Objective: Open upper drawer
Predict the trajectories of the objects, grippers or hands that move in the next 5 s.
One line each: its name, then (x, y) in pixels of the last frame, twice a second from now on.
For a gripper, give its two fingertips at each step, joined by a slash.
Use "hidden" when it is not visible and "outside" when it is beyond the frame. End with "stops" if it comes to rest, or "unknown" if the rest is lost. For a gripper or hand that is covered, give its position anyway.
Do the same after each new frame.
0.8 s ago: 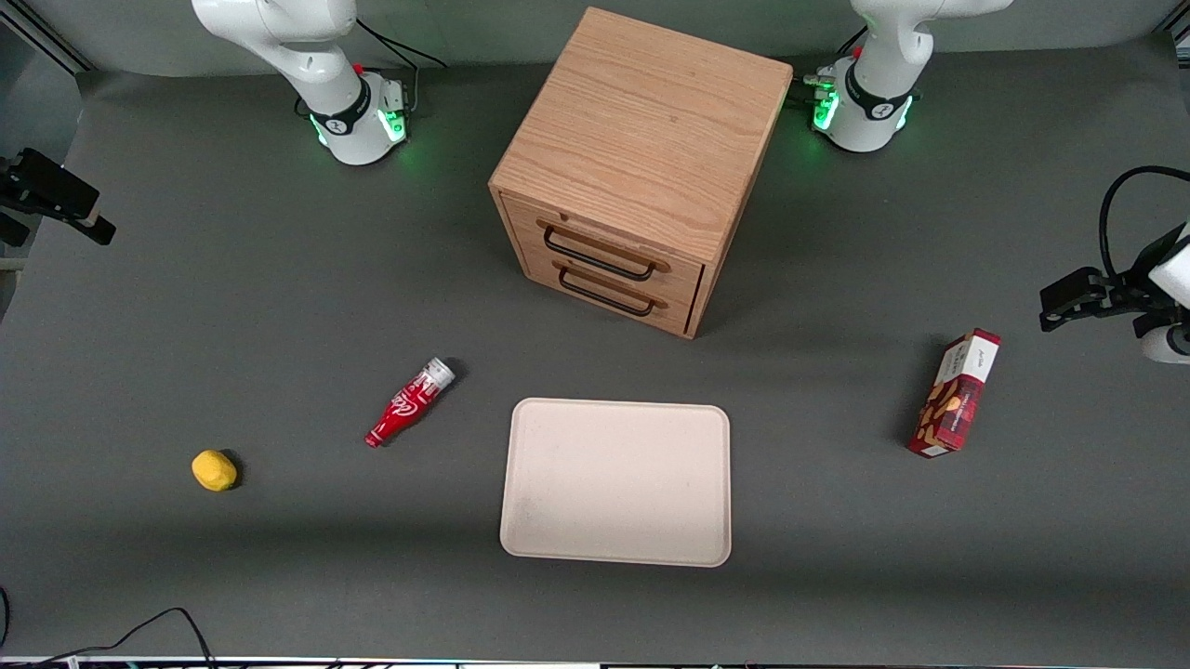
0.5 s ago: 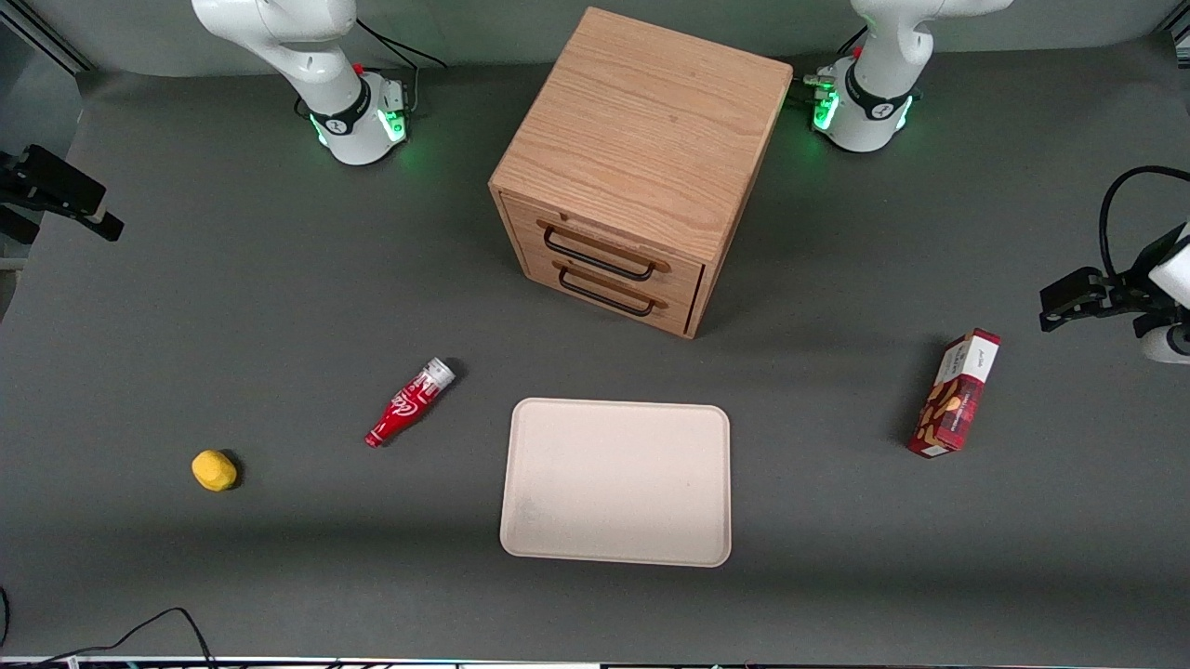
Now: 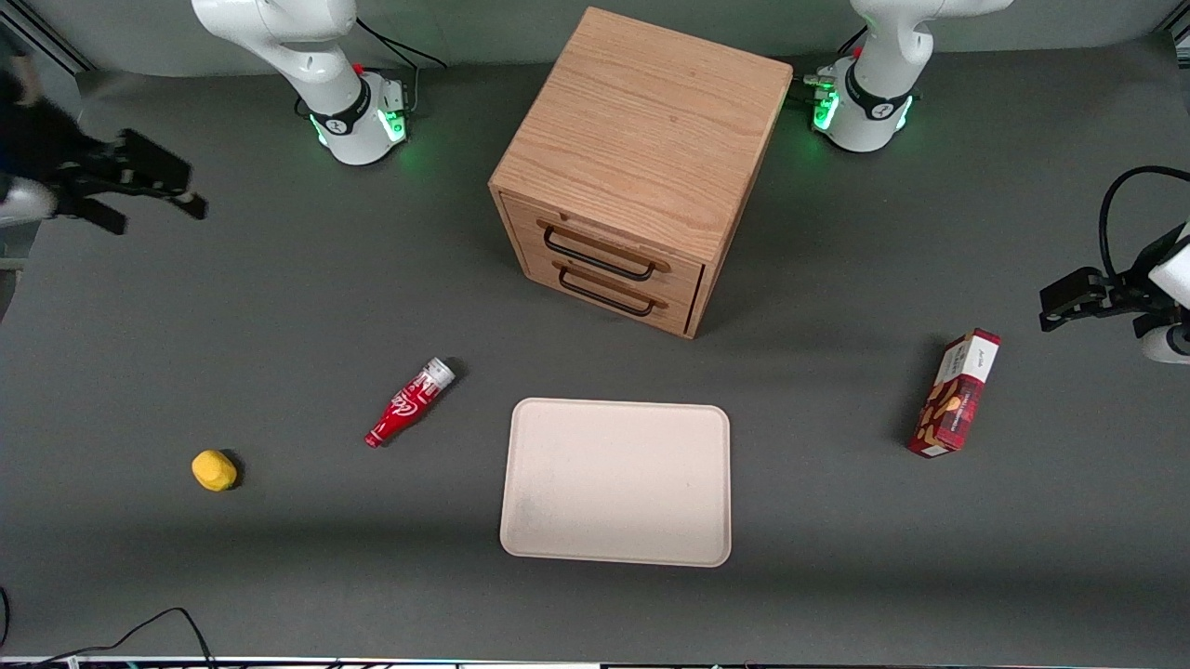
wooden upper drawer with black handle: (628, 184) (628, 184) (628, 184) (628, 184) (628, 184) (626, 189) (617, 207) (609, 226) (598, 249) (581, 289) (573, 304)
gripper: (126, 229)/(199, 215) (270, 230)/(337, 201) (406, 247)/(465, 210) (499, 263)/(549, 223) (544, 289)/(591, 250) (556, 297)/(600, 260) (567, 297)/(611, 260) (546, 321)/(591, 284) (497, 374)/(541, 336) (463, 406)/(510, 369) (442, 434)/(492, 398)

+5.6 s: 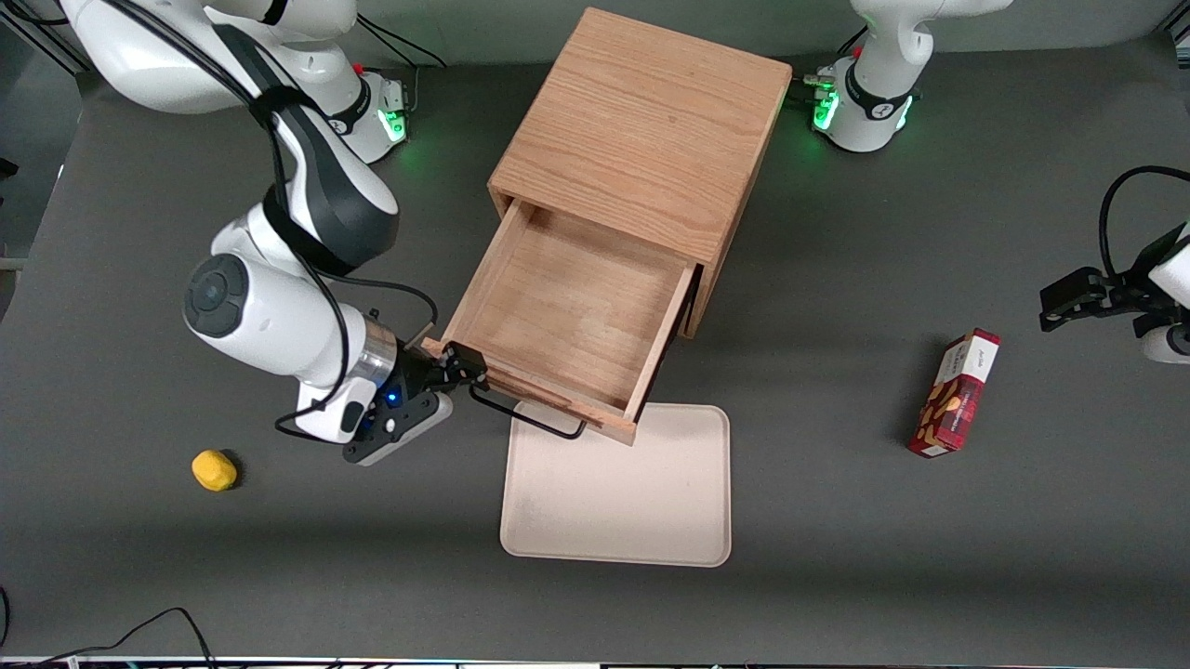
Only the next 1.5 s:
gripper: (433, 419)/(485, 386) (299, 366)/(364, 341) (79, 284)/(156, 286) (27, 269)/(103, 276)

